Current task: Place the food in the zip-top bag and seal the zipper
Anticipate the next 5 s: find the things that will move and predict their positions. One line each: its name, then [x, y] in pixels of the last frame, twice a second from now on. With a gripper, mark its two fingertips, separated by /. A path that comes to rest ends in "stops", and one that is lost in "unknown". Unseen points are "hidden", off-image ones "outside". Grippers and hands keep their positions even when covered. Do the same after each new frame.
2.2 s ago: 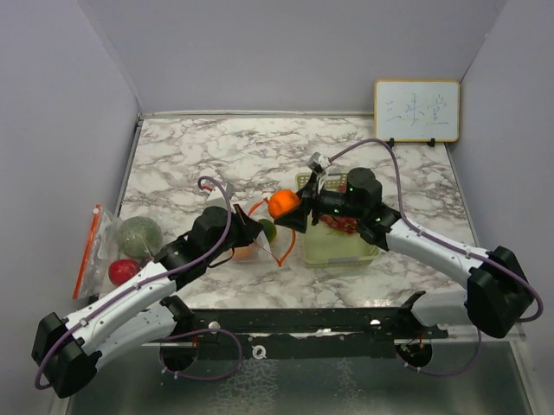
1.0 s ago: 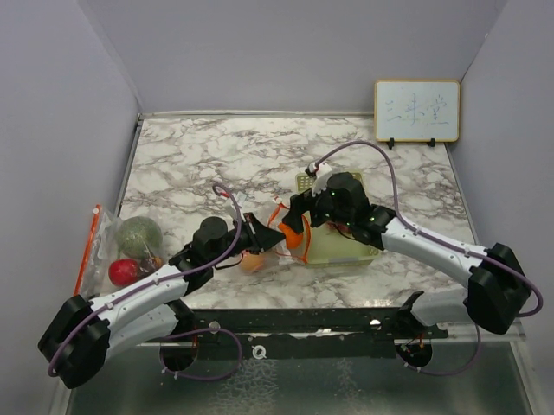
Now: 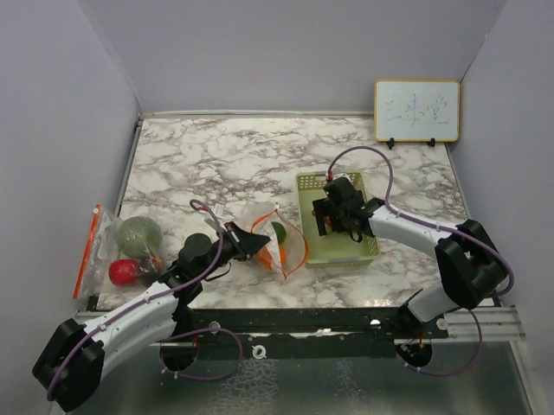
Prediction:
orange: [274, 254] [281, 247] [282, 246] [280, 247] [277, 246] [272, 246] [267, 247] stops
clear zip-top bag with orange zipper: [276, 242] [275, 232] [273, 232] [274, 233] [274, 231] [274, 232] stops
peach: [257, 251] [258, 252] [258, 253] [257, 250] [254, 247] [249, 246] [245, 245] stops
bunch of red grapes: [328, 218] [327, 213] [327, 207] [312, 182] [289, 192] [283, 218] [283, 230] stops
bunch of red grapes: hidden hidden [352, 206] [352, 206] [352, 206] [352, 206] [352, 206] [352, 206] [349, 208] [326, 208] [299, 217]
robot's left gripper: [268, 236]/[269, 236] [271, 205]/[272, 205] [263, 233]/[263, 233] [266, 227]/[266, 227] [269, 224]/[270, 224] [276, 217]/[276, 217] [277, 218]/[278, 218] [276, 220]/[277, 220] stops
robot's right gripper: [323, 227]/[352, 220] [335, 221]/[343, 219] [335, 204]/[336, 204] [320, 167]/[321, 167] [297, 187]/[297, 186] [285, 210]/[289, 205] [302, 190]/[332, 177] [328, 204]/[357, 198] [341, 203]/[354, 200] [332, 185]/[334, 185] [299, 227]/[300, 226]

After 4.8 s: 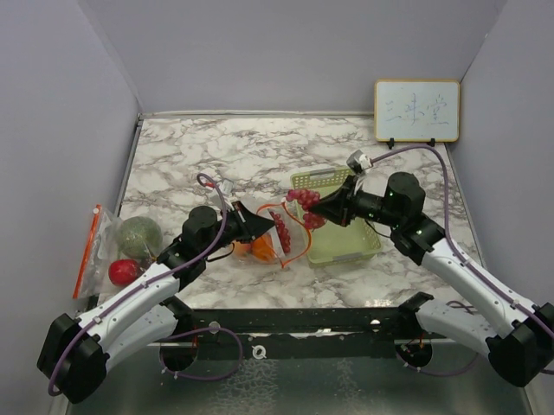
orange: [264, 248] [263, 247] [262, 250] [262, 253] [263, 253] [263, 251] [263, 245] [262, 252] [263, 271] stops
clear zip-top bag with orange zipper: [273, 235] [268, 234] [268, 236] [269, 240] [269, 240] [268, 239] [272, 236] [274, 241] [272, 255] stops
green lime: hidden hidden hidden hidden hidden hidden hidden [242, 245] [238, 268] stops
peach: [242, 246] [241, 245] [239, 250] [237, 257] [238, 257] [239, 255] hidden hidden [273, 270] stops
bunch of red grapes: [282, 233] [279, 232] [278, 232] [278, 232] [279, 232] [282, 232] [275, 233] [268, 243] [268, 257] stops
bunch of red grapes: [306, 207] [286, 232] [285, 238] [288, 239] [289, 238] [290, 235] [292, 233] [291, 237] [286, 248] stops
robot's left gripper: [273, 221]/[273, 221] [273, 219]/[273, 219] [273, 219]/[273, 219] [274, 226]/[274, 226] [272, 227]/[273, 227] [270, 226]/[278, 225] [233, 207]/[254, 234] [240, 217]/[257, 248] [264, 221]/[271, 242] [274, 232]/[274, 233] [272, 231]/[272, 231]
robot's right gripper: [311, 206]/[312, 204] [281, 235]/[282, 234] [284, 223]/[289, 221] [275, 212]/[288, 205] [268, 206]/[283, 203] [271, 206]/[273, 205] [255, 182]/[256, 180] [263, 211]/[264, 208] [263, 225]/[263, 222] [262, 227]/[262, 224] [264, 225]/[264, 219]

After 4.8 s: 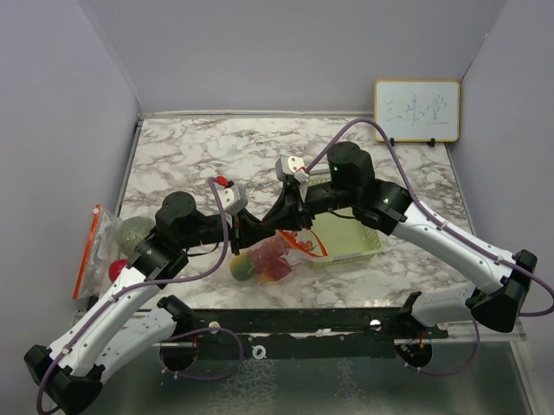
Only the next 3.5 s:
orange: [267, 270] [262, 275] [263, 270] [252, 276] [246, 273] [223, 262] [222, 249] [221, 239]
clear zip-top bag with orange zipper: [276, 256] [269, 257] [270, 255] [262, 256] [254, 251] [233, 238] [227, 226] [221, 220]
green lime: [242, 267] [238, 274] [237, 269] [227, 273] [221, 272] [198, 259] [203, 252] [208, 249]
peach: [279, 269] [274, 271] [275, 267] [265, 271] [258, 267] [235, 258] hidden hidden
bunch of red grapes: [267, 256] [261, 259] [262, 256] [252, 259] [244, 253] [221, 241] [222, 229] [222, 224]
bunch of red grapes: [287, 246] [277, 249] [279, 247] [265, 249] [258, 242] [238, 235] [234, 220] [231, 214]
robot's left gripper: [276, 230]/[276, 231] [270, 231]/[270, 231] [269, 230]/[269, 231] [261, 231]/[261, 231] [247, 224]/[248, 224] [213, 204]/[213, 205] [213, 196]/[213, 196] [195, 182]/[229, 185]
robot's right gripper: [263, 227]/[262, 222] [265, 227]/[265, 217] [259, 227]/[259, 224] [261, 220]/[261, 218] [268, 224]/[268, 221] [277, 225]/[278, 223] [281, 222]/[285, 212] [281, 212]/[304, 192]

